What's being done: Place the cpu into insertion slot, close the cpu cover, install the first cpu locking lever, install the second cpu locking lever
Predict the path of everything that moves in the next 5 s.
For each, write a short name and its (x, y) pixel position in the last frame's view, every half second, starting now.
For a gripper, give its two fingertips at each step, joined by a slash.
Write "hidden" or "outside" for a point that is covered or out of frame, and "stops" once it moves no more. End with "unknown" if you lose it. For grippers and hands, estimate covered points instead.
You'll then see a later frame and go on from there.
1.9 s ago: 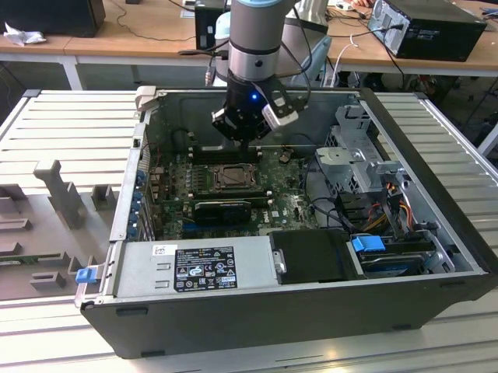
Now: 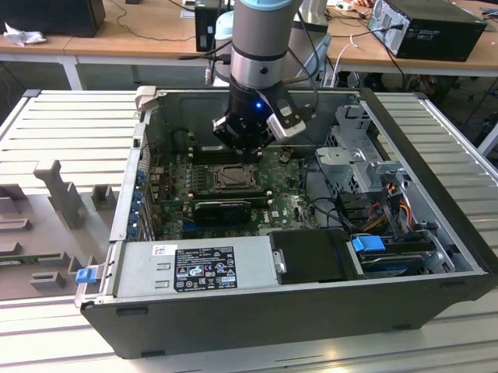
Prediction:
gripper: (245, 164)/(245, 164) (245, 174)/(245, 174) (243, 178)/(243, 178) (238, 185)/(237, 185) (229, 186)/(228, 186) (225, 191)/(224, 191) (220, 192)/(219, 192) (215, 190)/(214, 190) stops

